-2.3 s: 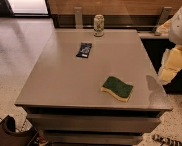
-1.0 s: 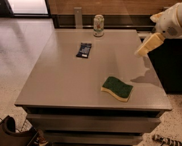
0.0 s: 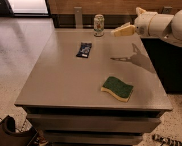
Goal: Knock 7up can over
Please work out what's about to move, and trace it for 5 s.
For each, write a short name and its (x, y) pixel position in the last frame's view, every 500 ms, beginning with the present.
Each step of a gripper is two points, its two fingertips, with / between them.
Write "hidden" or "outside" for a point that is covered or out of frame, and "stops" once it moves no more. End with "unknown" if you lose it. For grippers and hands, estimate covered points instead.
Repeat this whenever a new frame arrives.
7up can: (99, 26) (99, 26) (99, 26) (99, 26) (99, 26) (99, 26) (99, 26) (98, 26) (96, 27) (94, 27) (94, 28)
robot gripper: (111, 33)/(137, 9) (111, 33)/(136, 10) (106, 31)/(131, 12) (100, 29)/(124, 15) (98, 30)/(121, 18) (96, 30)/(118, 19) (94, 29)/(116, 17) (92, 27)/(111, 17) (91, 26)/(104, 18) (89, 24)/(98, 19) (88, 24)/(95, 19)

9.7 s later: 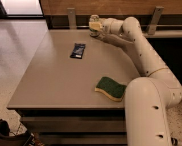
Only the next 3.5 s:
robot gripper: (89, 24)/(94, 20) (89, 24)/(94, 20) (89, 24)/(94, 20) (89, 24)/(94, 20) (89, 24)/(94, 20) (90, 26)/(95, 22) (89, 27)/(94, 22) (88, 27)/(94, 23)

